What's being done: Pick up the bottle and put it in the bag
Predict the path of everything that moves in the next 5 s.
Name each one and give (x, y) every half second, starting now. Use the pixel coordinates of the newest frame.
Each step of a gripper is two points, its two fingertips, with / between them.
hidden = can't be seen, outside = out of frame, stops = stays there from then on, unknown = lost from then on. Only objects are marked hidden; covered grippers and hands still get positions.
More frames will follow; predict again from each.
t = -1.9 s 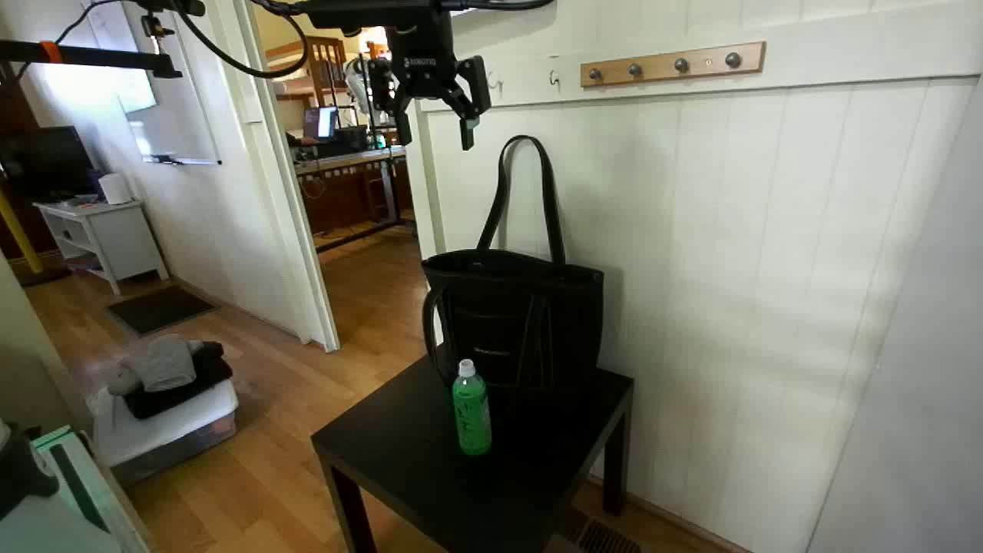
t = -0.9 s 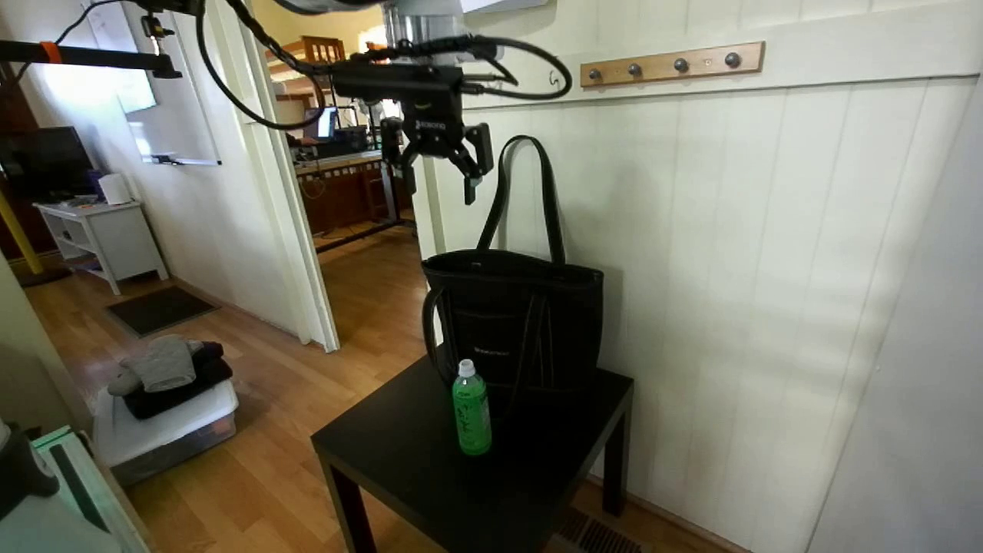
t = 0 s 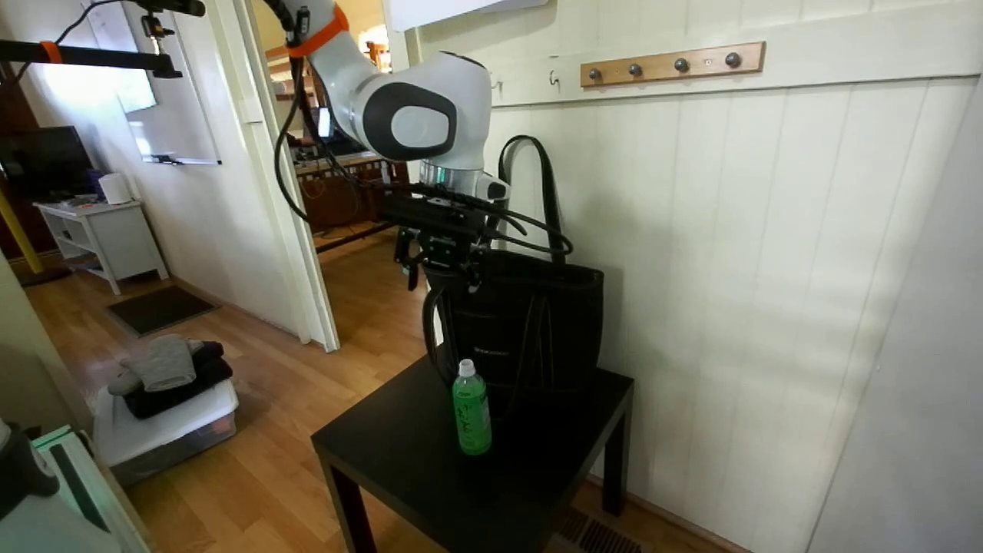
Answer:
green bottle with white cap: (472, 412) (472, 412) (472, 412) (472, 412) (472, 412) (472, 412) (472, 412) (469, 411) (468, 389) (463, 335) (456, 280)
gripper: (464, 302)/(416, 289) (465, 312)/(418, 298) (456, 350)/(414, 335) (474, 363)/(433, 354) (478, 366)/(446, 361) (482, 367)/(450, 362) (481, 368)/(450, 362) (473, 368)/(460, 366) (472, 355)/(459, 353) (463, 294)/(449, 294) (452, 239)/(438, 241)

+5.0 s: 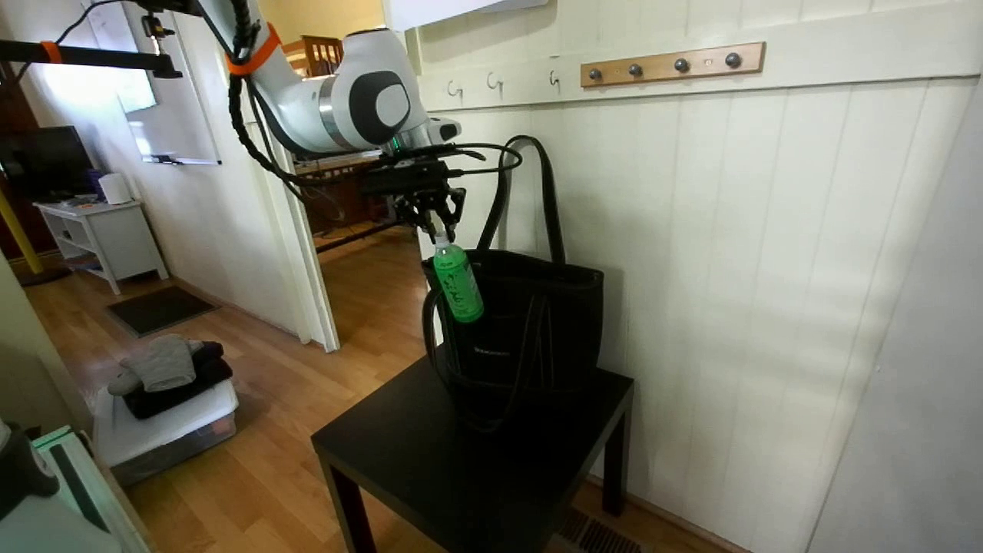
green bottle with white cap: (456, 280) (454, 243) (462, 232) (468, 234) (469, 251) (466, 267) (464, 280) hidden hidden hidden hidden
gripper: (452, 239)/(438, 241) (446, 201)/(431, 205) (457, 185)/(443, 189) (468, 198)/(454, 201) (473, 218)/(461, 221) (470, 234)/(458, 237) (469, 248)/(458, 251) (471, 252)/(452, 256) (474, 245)/(442, 251) (470, 249)/(437, 253) (476, 261)/(443, 265)

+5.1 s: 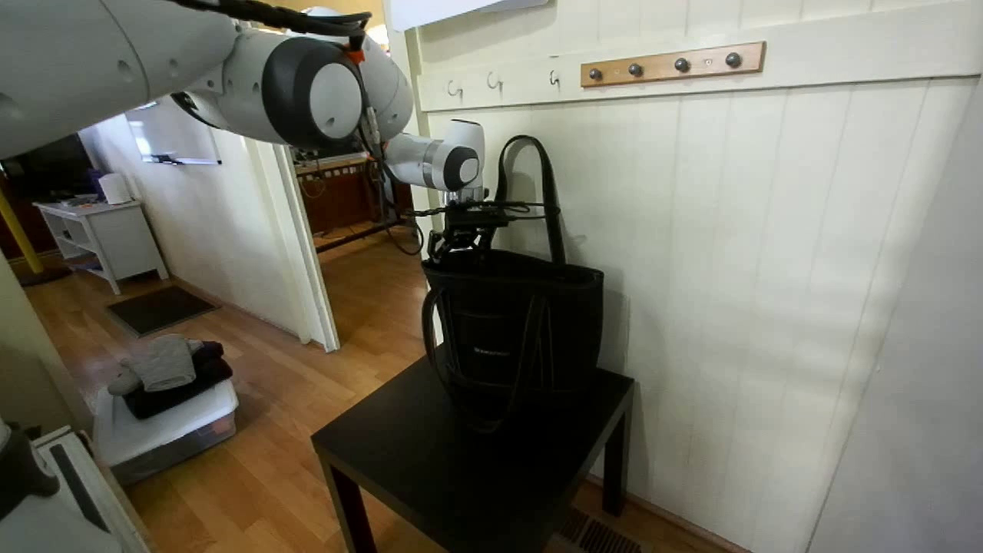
gripper: (477, 267)/(444, 271) (479, 281)/(446, 285) (473, 289)/(455, 292) (466, 285)/(466, 285) (463, 269)/(463, 269) (468, 275)/(452, 278) (478, 290)/(447, 297) (477, 299)/(449, 305) (467, 299)/(457, 301) (467, 281)/(455, 283) (473, 273)/(444, 280)

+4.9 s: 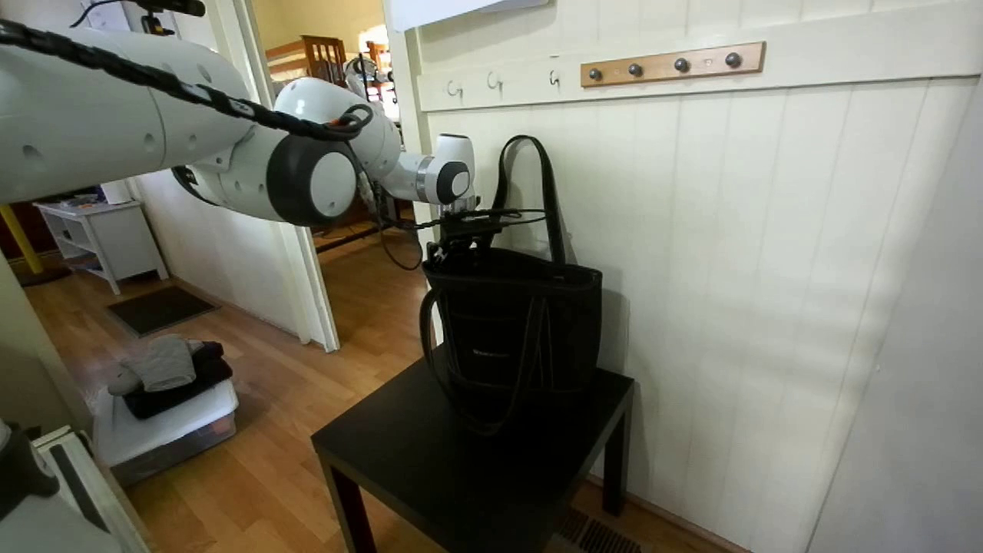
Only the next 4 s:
gripper: (472, 274)/(445, 279) (472, 281)/(441, 288) (472, 292)/(440, 299) (469, 302)/(447, 306) (463, 290)/(461, 291) (463, 273)/(462, 274) (467, 261)/(446, 262) (475, 257)/(441, 255) (483, 261)/(447, 259)

